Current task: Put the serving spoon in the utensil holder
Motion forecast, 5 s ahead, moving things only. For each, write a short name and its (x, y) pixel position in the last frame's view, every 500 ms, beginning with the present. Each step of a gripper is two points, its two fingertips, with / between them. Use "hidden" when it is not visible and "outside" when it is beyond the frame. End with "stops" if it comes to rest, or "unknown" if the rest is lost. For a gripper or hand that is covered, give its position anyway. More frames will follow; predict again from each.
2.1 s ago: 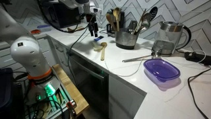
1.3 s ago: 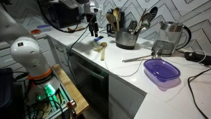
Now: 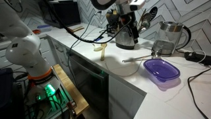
metal serving spoon: (145, 57) (145, 57) (145, 57) (145, 57) (145, 57) (145, 57) (145, 57) (146, 53) (148, 45) (150, 38) (147, 20)
gripper: (137, 43)/(131, 37) (143, 47)/(137, 41) (144, 46)/(138, 41) (146, 49)/(140, 43) (149, 54)/(143, 47) (151, 57)/(144, 50) (151, 58)/(147, 53) (150, 59)/(148, 56) (150, 55)/(150, 54) (158, 40)/(157, 40) (152, 16)/(151, 15)

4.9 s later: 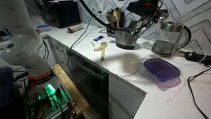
metal serving spoon: (152, 24) (135, 8) (127, 4) (130, 4) (134, 7) (137, 12) (138, 19) (137, 25) (137, 26) (139, 26) (139, 26)
gripper: (156, 23)/(155, 22) outside outside outside outside (143, 4)/(141, 4) (141, 12)/(140, 12) (139, 20)/(138, 20) (139, 21)/(138, 20) (139, 25)/(133, 23) (140, 23)/(131, 21)

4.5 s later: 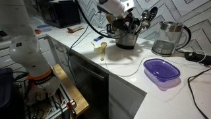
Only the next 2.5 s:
gripper: (138, 25)/(133, 23) (140, 23)/(131, 22) (135, 24)/(127, 22) (133, 19)/(124, 17) outside outside

